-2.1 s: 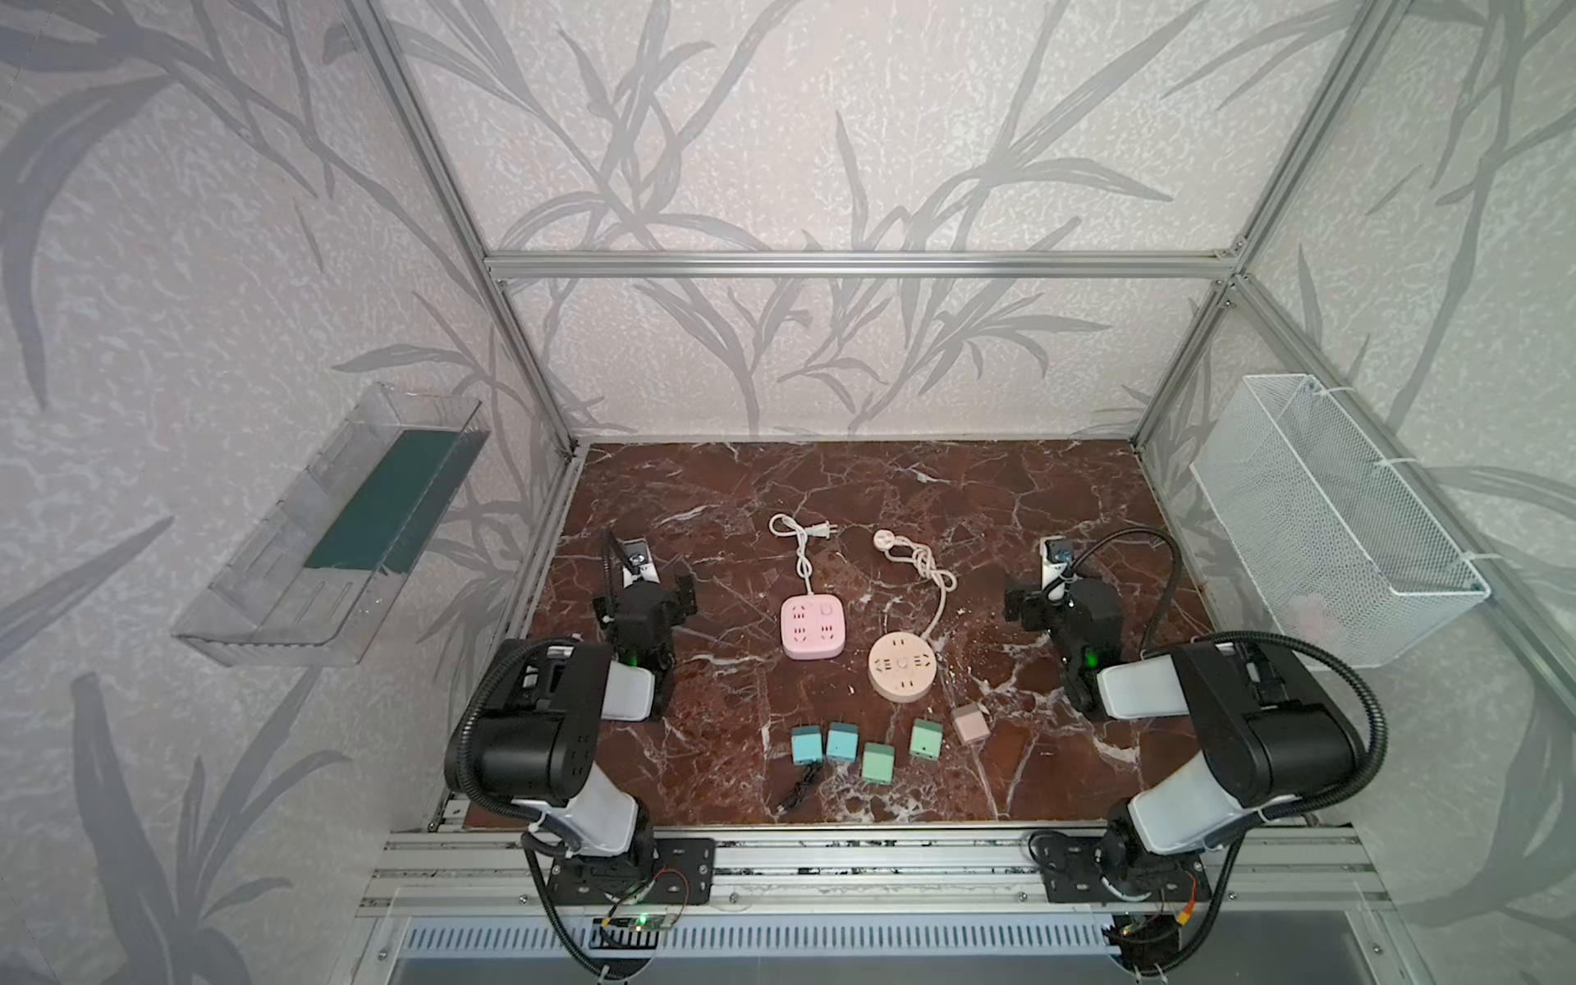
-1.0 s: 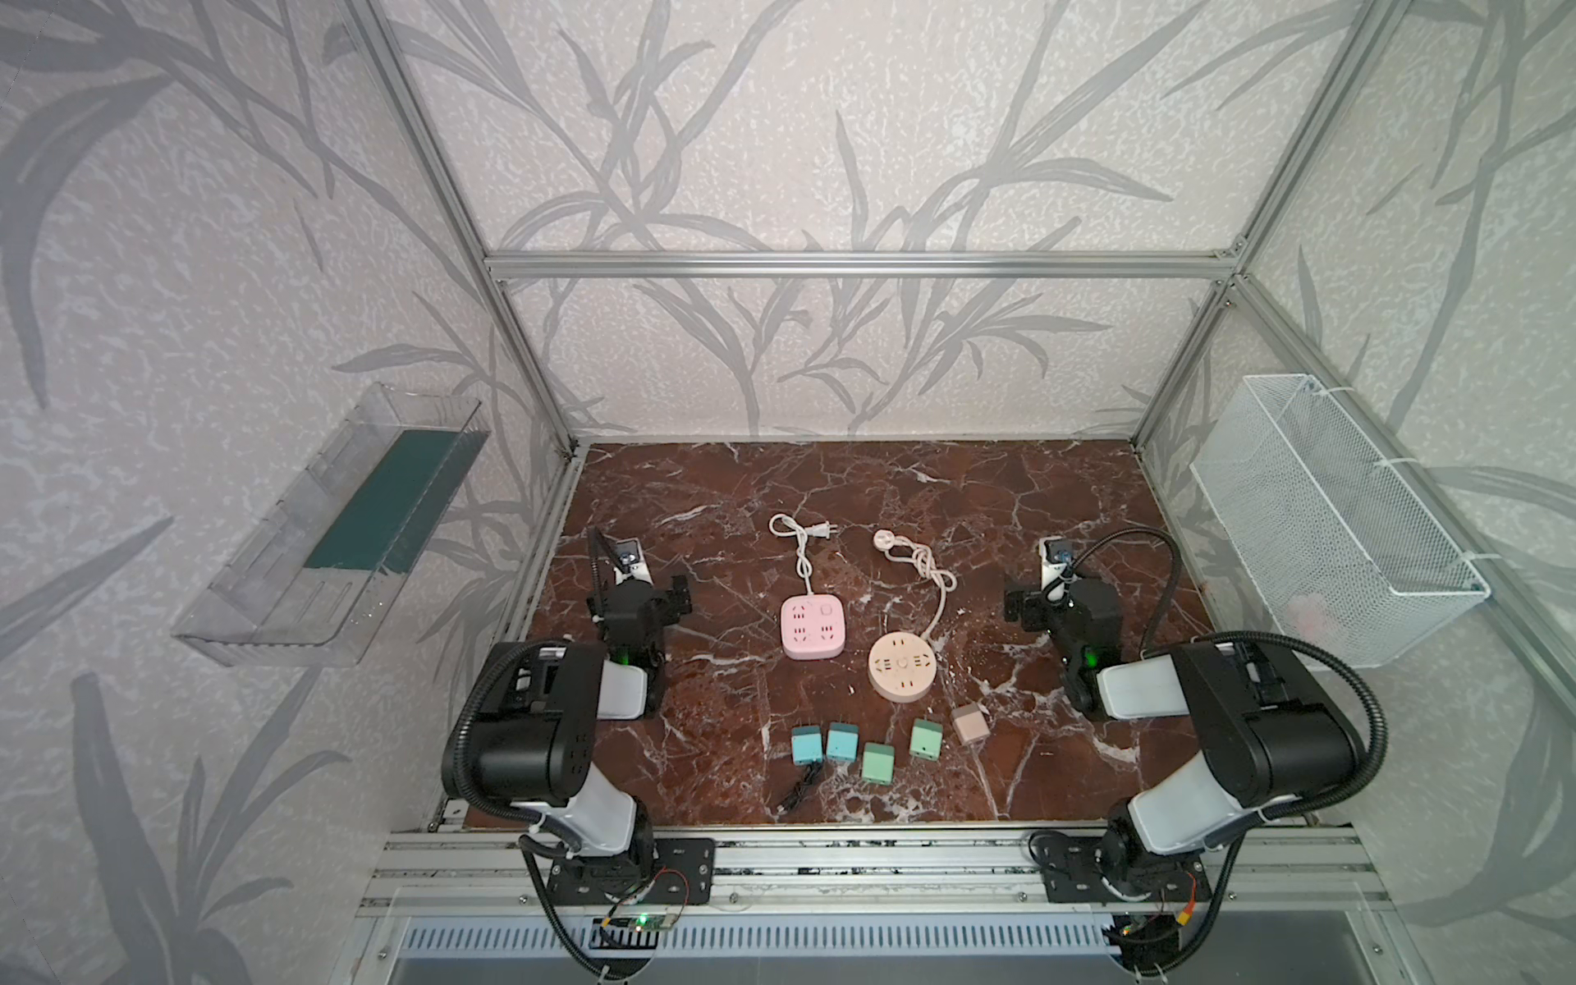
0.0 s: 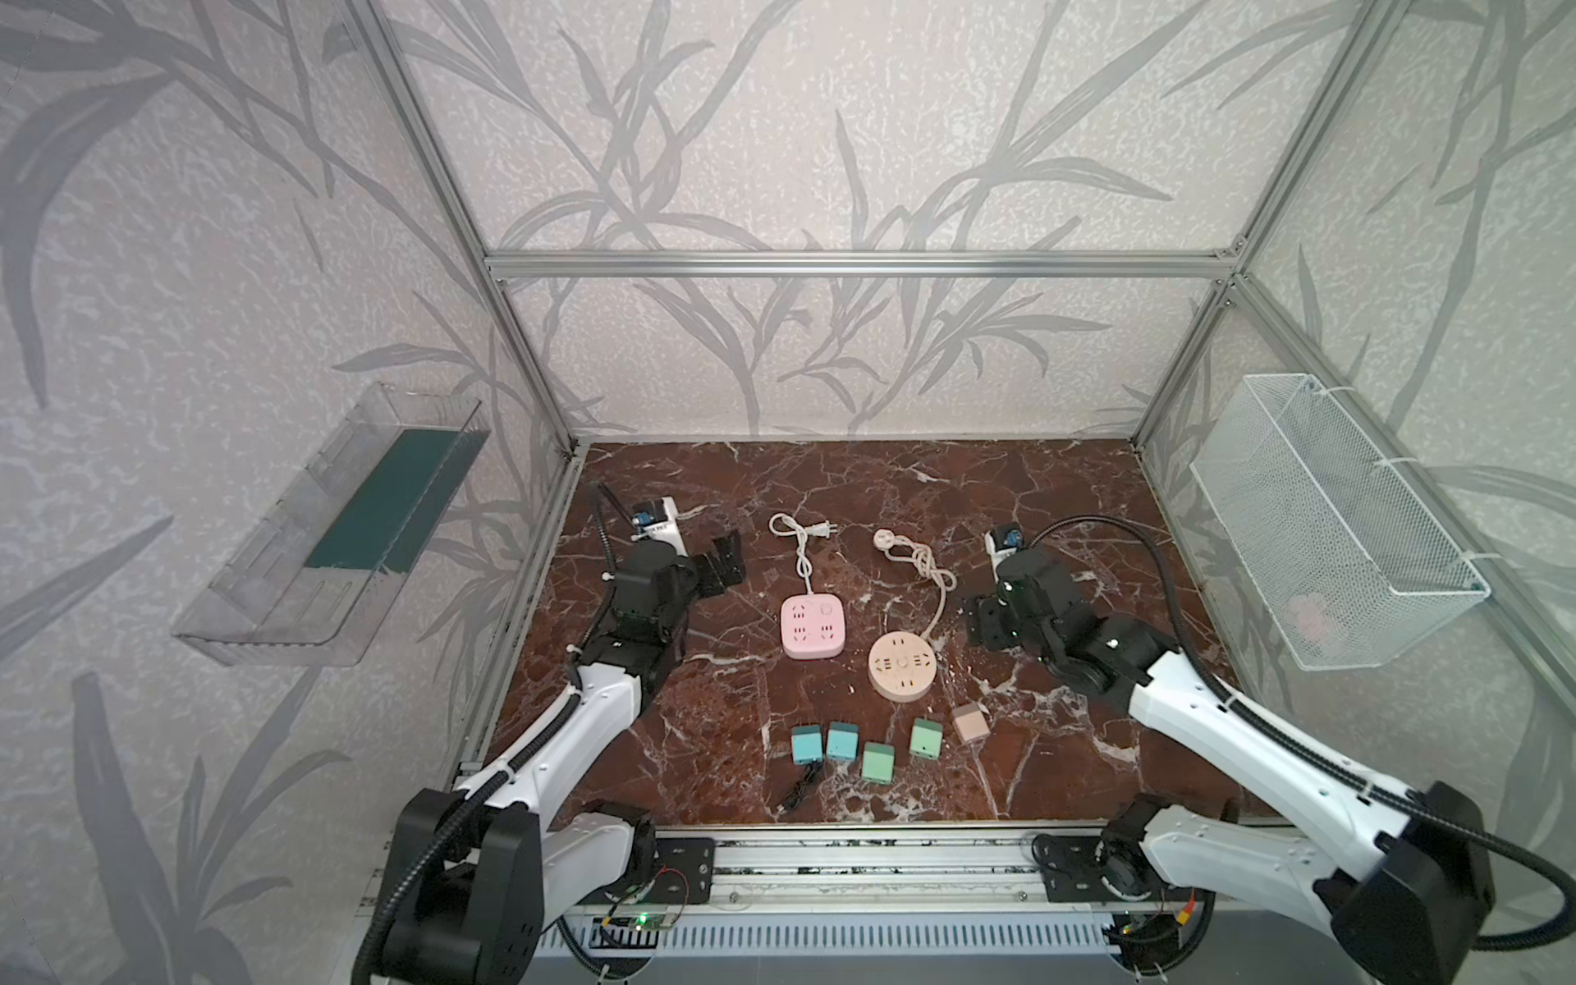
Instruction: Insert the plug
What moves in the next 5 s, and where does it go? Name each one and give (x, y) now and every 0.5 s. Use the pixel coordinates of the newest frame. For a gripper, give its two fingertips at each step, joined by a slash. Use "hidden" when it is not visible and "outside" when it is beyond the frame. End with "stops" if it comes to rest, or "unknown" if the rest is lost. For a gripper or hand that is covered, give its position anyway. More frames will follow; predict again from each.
beige plug adapter: (970, 724) (970, 724) (970, 724) (970, 724) hidden hidden hidden hidden hidden (891, 648) (884, 645)
robot's left gripper: (679, 545)/(733, 531) (767, 573)/(819, 565) (767, 579)/(822, 575) (763, 594)/(822, 598) (769, 602)/(827, 605) (772, 603)/(829, 607) (774, 602)/(831, 606) (782, 608)/(835, 611) (804, 627)/(853, 630) (826, 629)/(869, 630) (851, 630)/(886, 630)
robot's right gripper: (964, 601)/(1016, 589) (972, 672)/(1014, 663) (971, 702)/(1012, 692) (964, 720)/(1000, 711) (960, 730)/(992, 721) (960, 733)/(990, 724) (958, 734)/(985, 725) (953, 706)/(976, 697) (921, 664)/(942, 650) (887, 671)/(905, 653) (876, 664)/(893, 645)

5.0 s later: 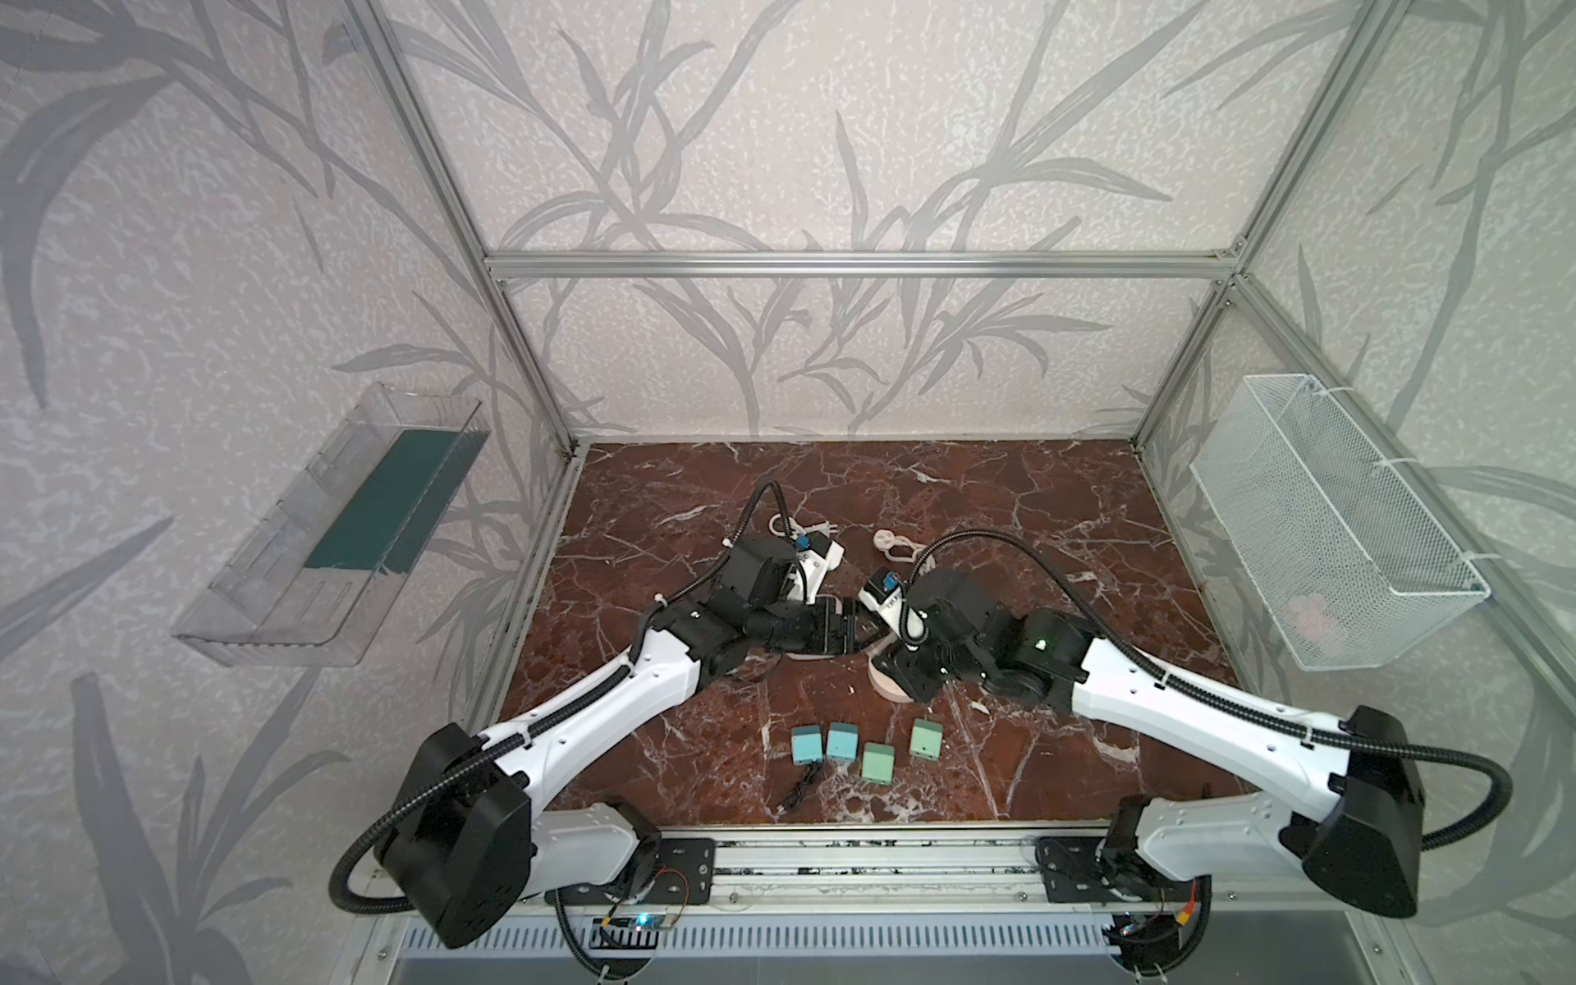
beige plug adapter: (884, 645) (883, 645) (882, 645) hidden (872, 584) (876, 578) (879, 574) stops
robot's left gripper: (852, 631)/(886, 630) (864, 633)/(887, 632) (874, 631)/(887, 630) (878, 630)/(885, 630) (853, 587)/(858, 581) (871, 574)/(871, 565) (873, 572)/(873, 563) (874, 573)/(874, 564) (877, 571)/(876, 562) (877, 572)/(876, 563) (838, 563)/(845, 524)
robot's right gripper: (875, 663)/(893, 643) (874, 661)/(891, 641) (872, 659)/(889, 639) (871, 656)/(888, 635) (888, 609)/(910, 592) (894, 594)/(912, 575) (888, 594)/(912, 569) (880, 590)/(902, 565) (875, 580)/(892, 561) (874, 583)/(889, 566) (888, 572)/(906, 562)

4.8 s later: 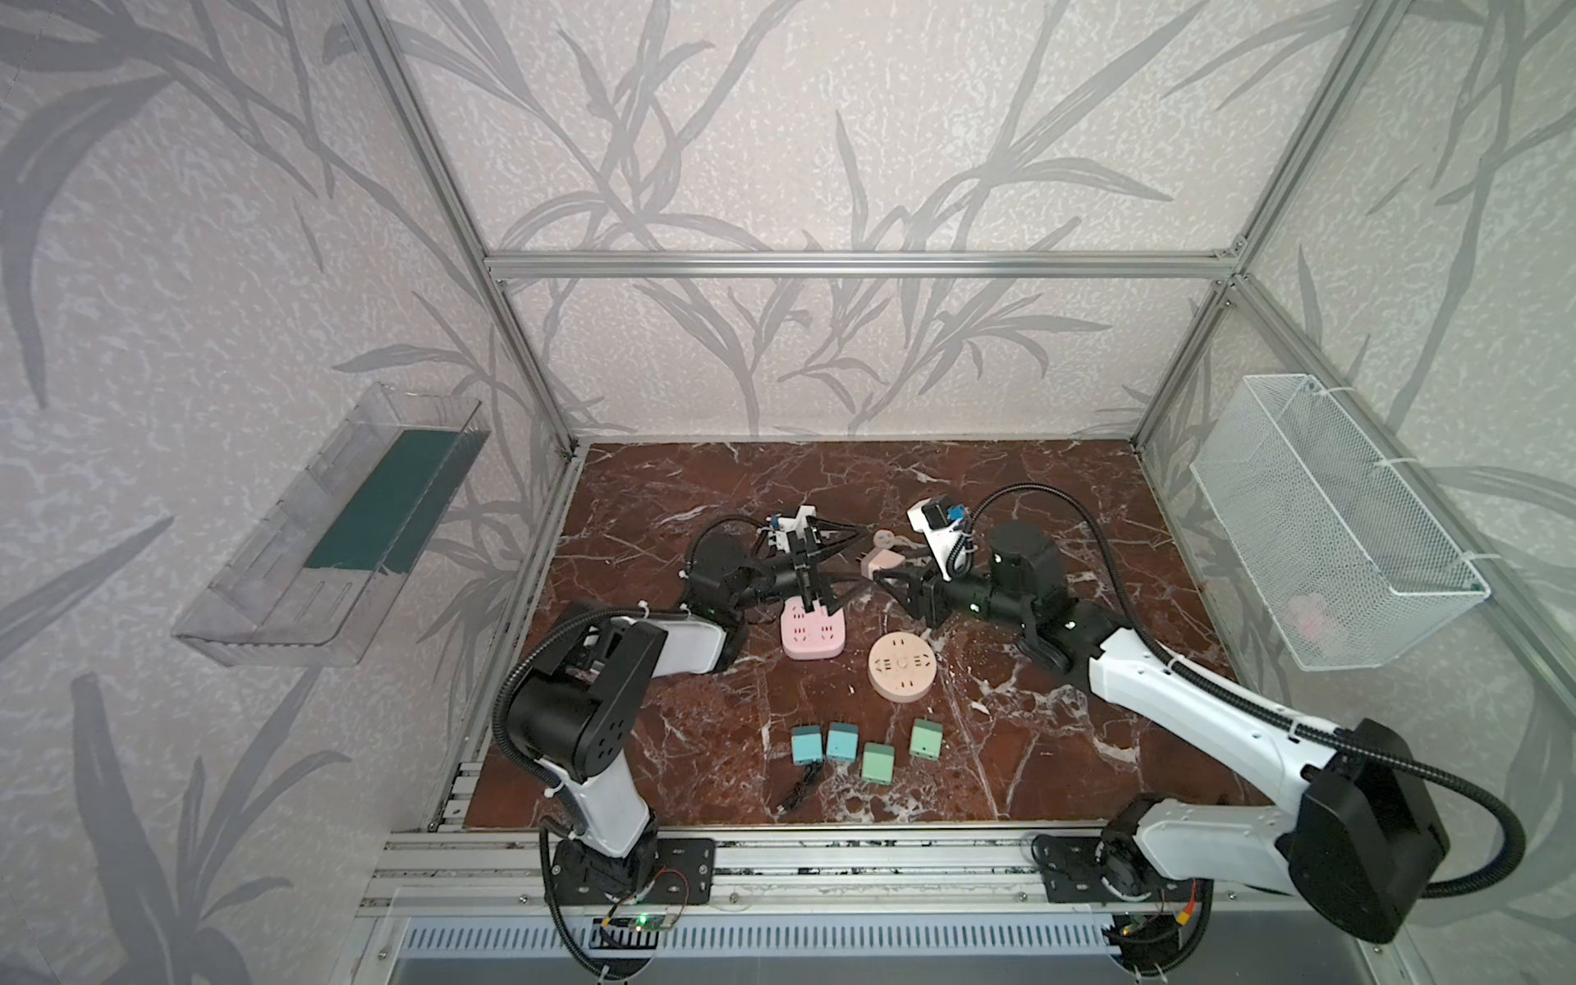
beige plug adapter: (882, 564) hidden hidden hidden hidden (906, 639) stops
robot's left gripper: (867, 577)/(864, 536) (762, 517)/(811, 496) (692, 568)/(755, 555) (720, 586)/(783, 587) (729, 588)/(790, 589) stops
robot's right gripper: (877, 574)/(892, 560) (911, 547)/(933, 546) (911, 586)/(936, 587) (894, 620)/(919, 618) (886, 629)/(910, 626) stops

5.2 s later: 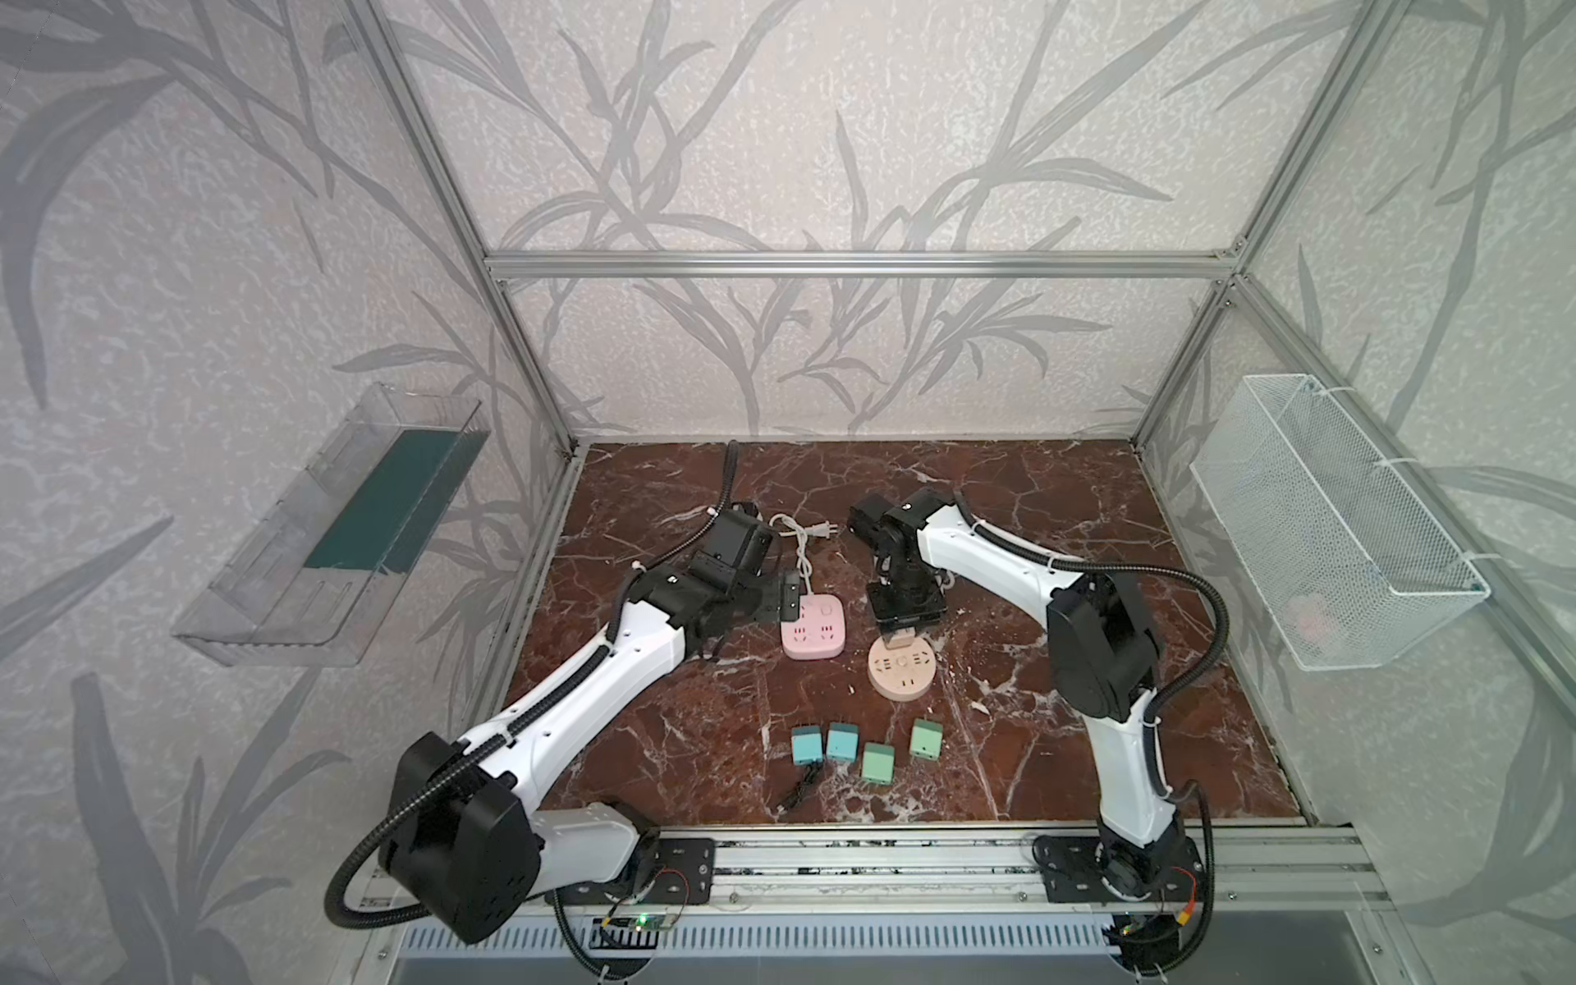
beige plug adapter: (899, 635) (899, 633) (903, 617) (904, 592) (904, 586) (905, 585) hidden hidden (906, 584) stops
round beige power strip: (901, 665) (901, 665) (903, 649) (904, 622) stops
robot's right gripper: (886, 640)/(910, 635) (886, 643)/(909, 639) (889, 628)/(912, 625) (892, 587)/(915, 585) (893, 584)/(916, 582) (894, 574)/(927, 573) (916, 623)/(945, 621) (926, 671)/(956, 674) (924, 691)/(952, 695) (908, 717)/(948, 718) (907, 726)/(942, 727)

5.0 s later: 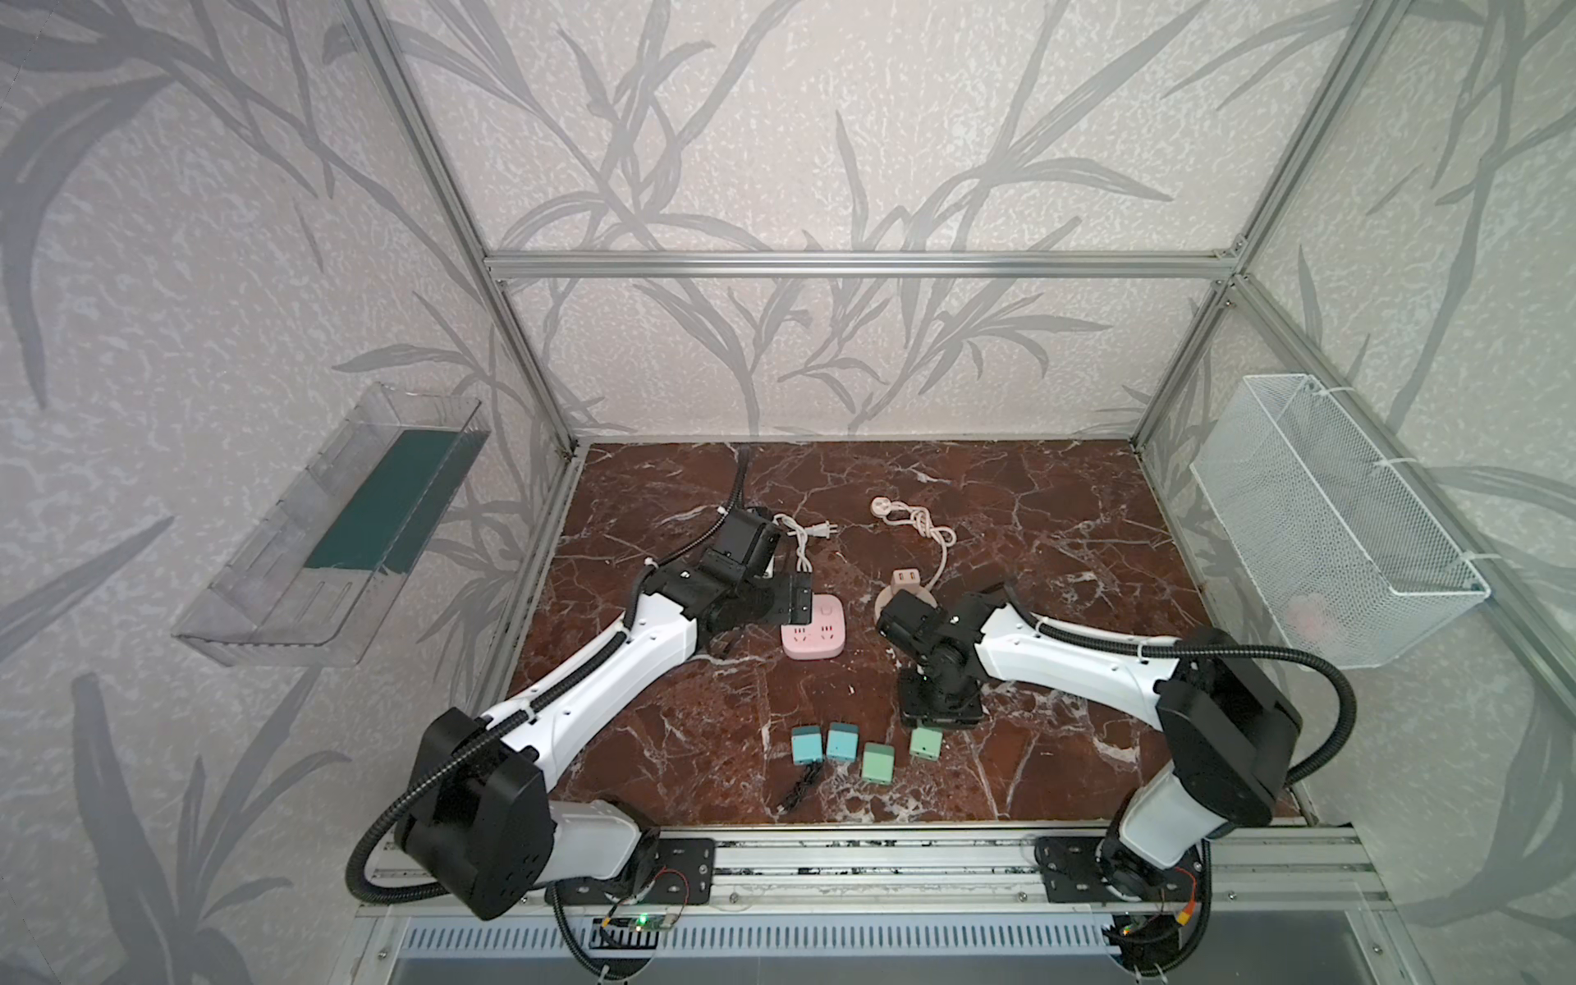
green plug adapter: (926, 739) (927, 739) (930, 739) (934, 739) hidden hidden (885, 644) (876, 649) (873, 646) stops
robot's left gripper: (753, 595)/(810, 596) (753, 595)/(810, 596) (753, 595)/(810, 596) (753, 595)/(810, 596) (757, 600)/(812, 602) (776, 604)/(828, 603) (801, 623)/(845, 618) (818, 617)/(856, 611) (831, 623)/(863, 616) (842, 624)/(865, 619) (854, 624)/(868, 621)
robot's right gripper: (907, 726)/(942, 727) (911, 743)/(946, 744) (913, 748)/(947, 749) (919, 751)/(943, 751) (910, 696)/(933, 688) (894, 670)/(913, 655) (881, 662)/(897, 644) (874, 668)/(889, 651) (863, 651)/(877, 636) stops

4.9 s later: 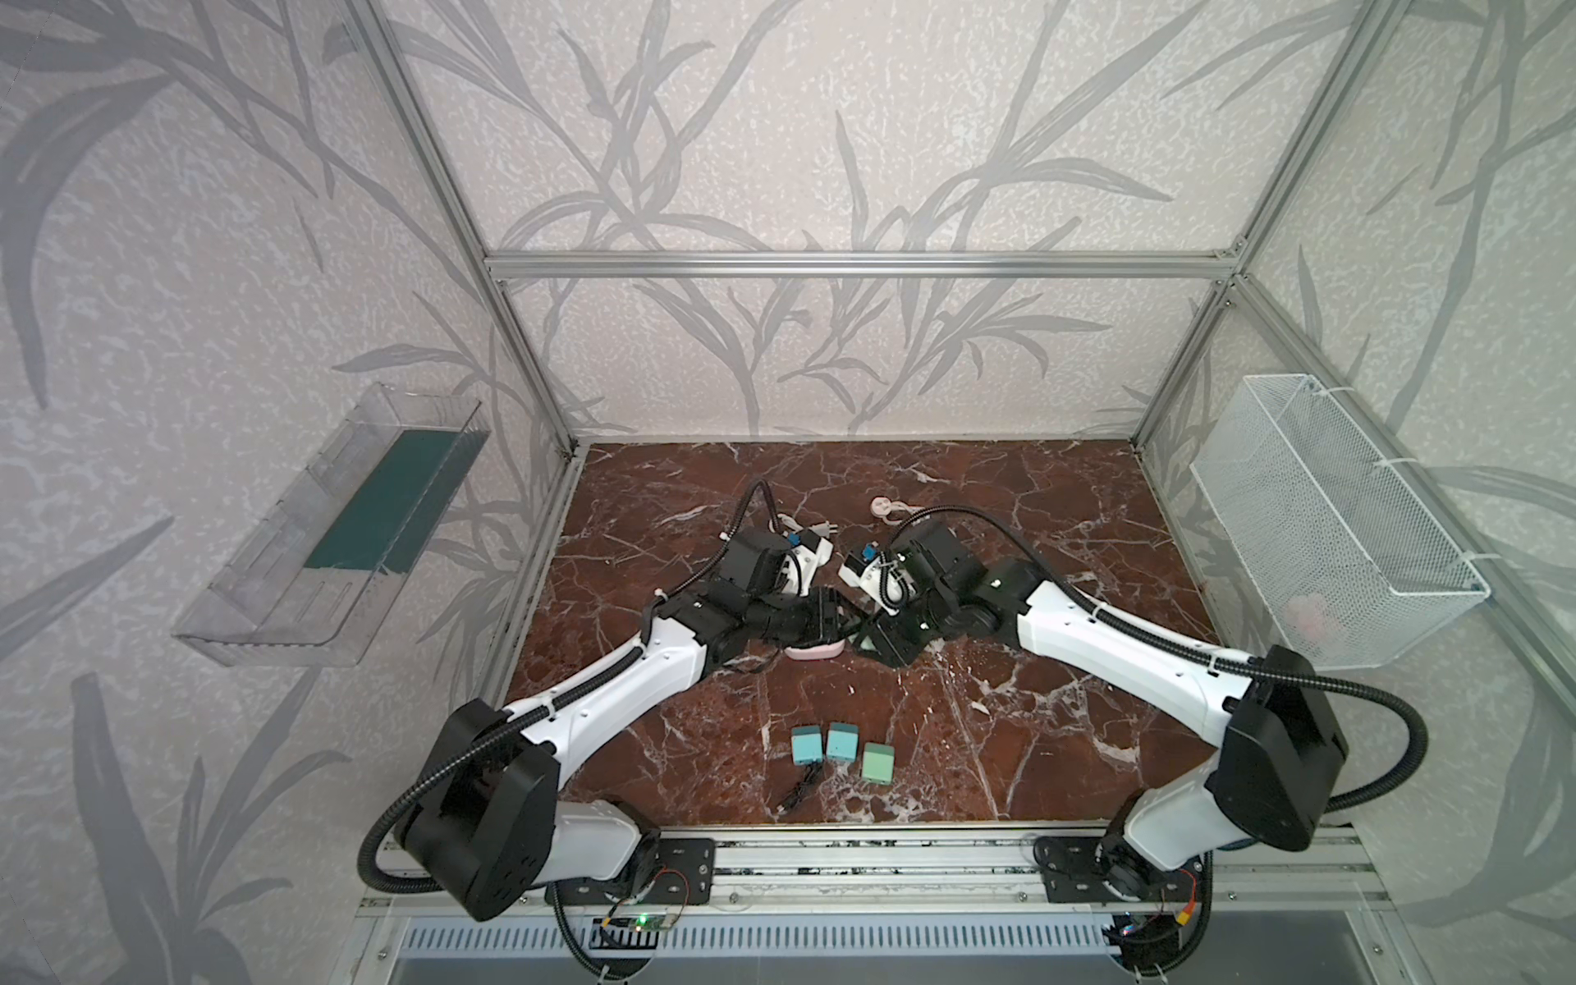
green plug adapter: (867, 640) (867, 640) (867, 630) (861, 590) (858, 539) (862, 528) (865, 525) (868, 529) (880, 542) (913, 562) (938, 581)
robot's left gripper: (852, 624)/(868, 621) (859, 621)/(867, 620) (857, 611)/(866, 609) (847, 579)/(855, 576) (845, 534)/(849, 529) (849, 524)/(852, 518) (854, 523)/(856, 517) (856, 522)/(858, 516) (816, 555)/(842, 525) (762, 559)/(814, 545) (756, 597)/(809, 592)
robot's right gripper: (856, 647)/(870, 632) (857, 645)/(872, 630) (856, 633)/(875, 617) (885, 577)/(909, 573) (877, 548)/(884, 559) (870, 526)/(870, 535) (868, 522)/(868, 533) (868, 520)/(868, 528) (877, 541)/(881, 549) (920, 566)/(931, 570) (938, 577)/(951, 577)

